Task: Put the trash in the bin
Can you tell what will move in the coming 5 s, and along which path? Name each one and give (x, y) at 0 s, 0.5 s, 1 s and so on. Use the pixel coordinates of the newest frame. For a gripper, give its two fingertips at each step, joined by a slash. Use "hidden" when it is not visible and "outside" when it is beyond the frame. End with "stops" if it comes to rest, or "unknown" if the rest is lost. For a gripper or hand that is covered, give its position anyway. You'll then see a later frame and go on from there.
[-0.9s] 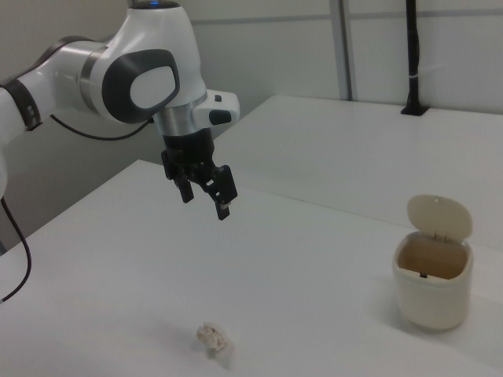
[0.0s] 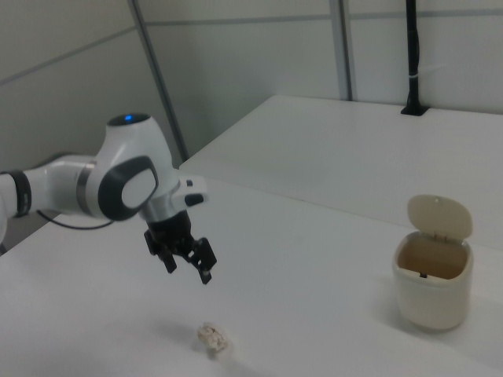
crumpled white paper: (213, 338) (213, 338) (213, 338) (213, 338) (213, 337) (222, 320) (251, 274) (291, 241) (354, 234) (418, 226) hidden
gripper: (207, 281)/(175, 271) (210, 311)/(178, 301) (220, 322)/(189, 313) (238, 336)/(207, 328) (236, 345)/(206, 338) (231, 343)/(209, 339) (243, 311)/(233, 308) (299, 242)/(290, 235) (364, 228)/(355, 219) (424, 235)/(415, 224) (442, 253)/(427, 233)

